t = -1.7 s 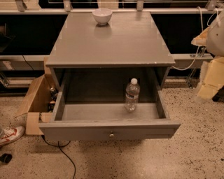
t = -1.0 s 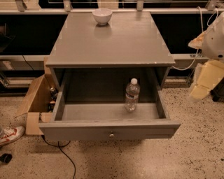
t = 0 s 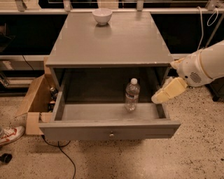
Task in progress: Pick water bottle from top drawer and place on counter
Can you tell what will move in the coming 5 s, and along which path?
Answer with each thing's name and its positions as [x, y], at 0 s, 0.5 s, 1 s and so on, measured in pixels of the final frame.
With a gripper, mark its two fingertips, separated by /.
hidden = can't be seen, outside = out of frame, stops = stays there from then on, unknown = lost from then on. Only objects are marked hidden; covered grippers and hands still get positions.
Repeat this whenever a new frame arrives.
robot gripper with yellow fingers: [153, 100]/[171, 64] [151, 100]/[170, 64] [150, 99]/[169, 65] [145, 103]/[163, 71] [141, 107]/[158, 78] [136, 106]/[153, 81] [132, 106]/[149, 82] [128, 105]/[146, 82] [126, 103]/[142, 83] [125, 100]/[137, 85] [123, 97]/[132, 87]

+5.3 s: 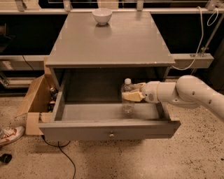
clear plastic water bottle: [128, 96] [136, 92] [153, 85] [158, 78] [162, 71] [157, 43] [152, 24] [143, 21] [137, 18] [133, 22] [132, 26]
robot gripper with yellow fingers: [123, 95]/[132, 86] [132, 91]/[141, 83] [149, 84]/[159, 75] [153, 77]/[163, 68] [157, 71]/[168, 60] [154, 44]/[165, 31] [149, 24]/[161, 12] [140, 19]/[151, 8] [132, 15]/[142, 6] [128, 16]/[137, 10] [126, 21]/[135, 14]

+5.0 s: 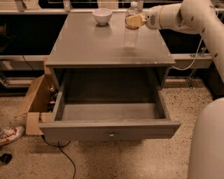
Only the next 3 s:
robot gripper with yellow fingers: [126, 21]/[135, 14] [126, 23]/[134, 16] [126, 23]/[134, 17] [125, 24]/[134, 16] [124, 25]/[134, 15] [122, 27]/[138, 11] [128, 27]/[144, 12]

